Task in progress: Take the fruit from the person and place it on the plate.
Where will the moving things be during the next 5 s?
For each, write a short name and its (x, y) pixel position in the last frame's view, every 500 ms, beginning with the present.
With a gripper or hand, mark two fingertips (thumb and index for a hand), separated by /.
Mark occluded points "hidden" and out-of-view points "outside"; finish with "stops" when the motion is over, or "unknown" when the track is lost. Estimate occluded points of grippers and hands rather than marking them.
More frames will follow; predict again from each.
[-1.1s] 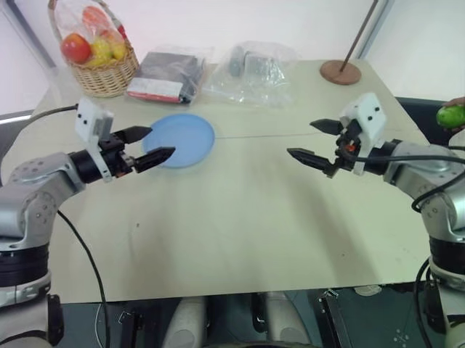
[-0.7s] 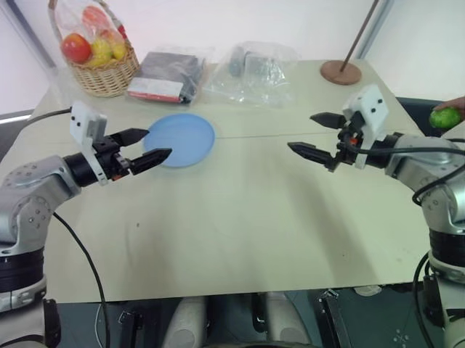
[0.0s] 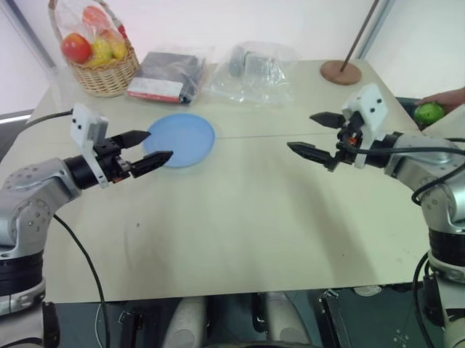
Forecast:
green pear: (429, 115) (414, 87) (310, 58) (224, 72) (227, 73) (231, 77) (233, 77) (229, 75) (225, 75) (201, 94) (178, 119)
left gripper: (151, 133)/(174, 152) (151, 132)/(174, 152) (153, 131)/(175, 151) (154, 128)/(176, 148) (156, 124)/(178, 142) (153, 126)/(177, 143) (152, 125)/(176, 142) (152, 124)/(176, 142) (149, 124)/(174, 142) (133, 132)/(158, 150) (111, 145)/(137, 163)
right gripper: (310, 117)/(287, 144) (310, 118)/(287, 144) (307, 116)/(284, 141) (296, 107)/(272, 131) (274, 95)/(250, 117) (257, 87)/(233, 104) (238, 84)/(217, 100) (232, 85)/(217, 97) (228, 87)/(214, 98) (206, 105)/(194, 116) (184, 127)/(174, 138)
person's hand: (445, 113)/(416, 104) (433, 79)/(398, 77) (324, 49)/(292, 47) (233, 67)/(203, 64) (242, 69)/(205, 66) (247, 73)/(209, 70) (249, 75)/(212, 71) (249, 60)/(208, 61) (309, 62)/(273, 69) (409, 117)/(398, 116) (401, 117)/(389, 114)

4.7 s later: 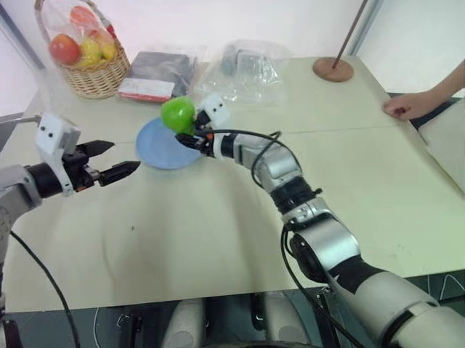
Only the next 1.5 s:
green pear: (179, 116) (176, 121) (161, 126) (160, 126)
right gripper: (186, 125)/(175, 136) (183, 129)/(174, 140) (186, 132)/(175, 146) (200, 127)/(187, 142)

